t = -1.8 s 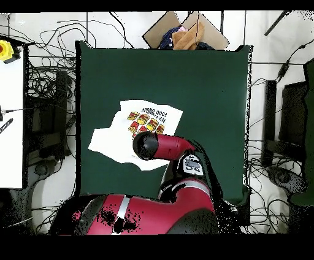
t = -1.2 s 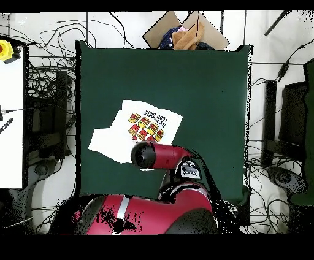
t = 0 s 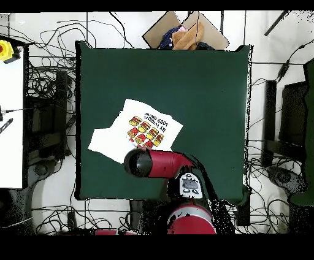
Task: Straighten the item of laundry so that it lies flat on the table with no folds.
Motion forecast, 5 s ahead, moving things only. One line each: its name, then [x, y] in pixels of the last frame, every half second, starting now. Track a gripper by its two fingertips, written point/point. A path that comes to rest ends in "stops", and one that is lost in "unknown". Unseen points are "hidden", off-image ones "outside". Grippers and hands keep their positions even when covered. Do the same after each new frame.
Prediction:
white printed T-shirt: [137, 135] [137, 135] [137, 135] [137, 135] [139, 138] [143, 146] [145, 154] [145, 154] [144, 158] [142, 163] [142, 163]
gripper: [150, 155]/[150, 155] [149, 160]/[149, 160] [147, 166]/[147, 166] [148, 166]/[148, 166] [150, 167]/[150, 167] [161, 180]/[161, 180] [163, 187]/[163, 187] [161, 188]/[161, 188] [146, 199]/[146, 199] [138, 216]/[138, 216] [142, 218]/[142, 218]

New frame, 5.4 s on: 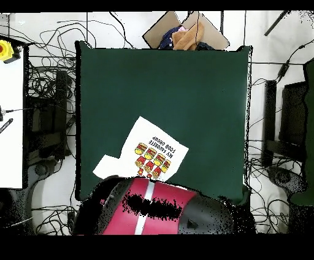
gripper: [147, 210]/[147, 210] [147, 202]/[147, 202] [142, 198]/[142, 198] [137, 196]/[137, 196] [132, 191]/[132, 191] [133, 189]/[133, 189] [140, 188]/[140, 188] [154, 178]/[154, 178] [163, 159]/[163, 159] [165, 145]/[165, 145] [152, 139]/[152, 139]

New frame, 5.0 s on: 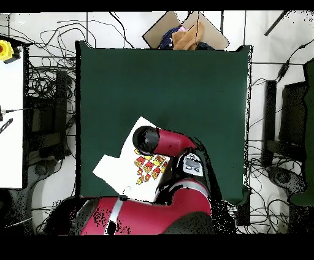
white printed T-shirt: [142, 163] [142, 163] [142, 163] [142, 163] [142, 163] [142, 163] [142, 163] [142, 163] [142, 162] [142, 157] [143, 143]
gripper: [155, 139]/[155, 139] [144, 138]/[144, 138] [145, 136]/[145, 136] [145, 136]/[145, 136] [145, 135]/[145, 135] [145, 135]/[145, 135] [145, 134]/[145, 134] [144, 134]/[144, 134] [144, 133]/[144, 133] [143, 128]/[143, 128] [141, 109]/[141, 109]

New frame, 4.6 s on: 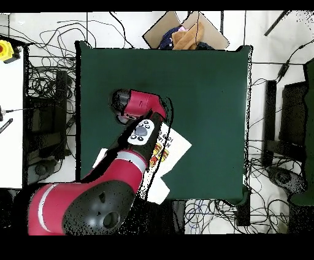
white printed T-shirt: [143, 155] [143, 138] [143, 136] stops
gripper: [142, 124]/[142, 124] [140, 100]/[140, 100] [144, 104]/[144, 104] [160, 117]/[160, 117] [164, 135]/[164, 135] [154, 154]/[154, 154] [146, 157]/[146, 157] [133, 151]/[133, 151] [127, 149]/[127, 149] [125, 142]/[125, 142] [123, 136]/[123, 136]

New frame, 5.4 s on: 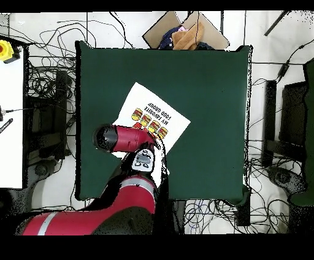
white printed T-shirt: [143, 135] [143, 135] [143, 135] [143, 135] [143, 135] [143, 135] [143, 135] [143, 135] [138, 137] [134, 138] [131, 140]
gripper: [123, 135]/[123, 135] [125, 133]/[125, 133] [125, 127]/[125, 127] [119, 122]/[119, 122] [111, 128]/[111, 128] [109, 137]/[109, 137] [109, 136]/[109, 136] [109, 136]/[109, 136] [102, 139]/[102, 139] [94, 143]/[94, 143] [93, 145]/[93, 145]

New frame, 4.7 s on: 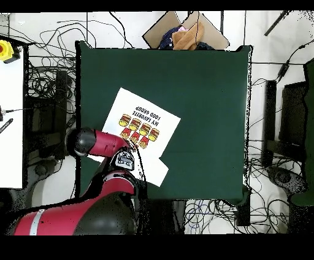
white printed T-shirt: [132, 139] [130, 140] [128, 142] stops
gripper: [93, 144]/[93, 144] [93, 151]/[93, 151] [90, 157]/[90, 157] [89, 157]/[89, 157] [89, 157]/[89, 157] [88, 157]/[88, 157] [73, 160]/[73, 160] [68, 163]/[68, 163] [100, 150]/[100, 150] [132, 139]/[132, 139] [166, 141]/[166, 141]

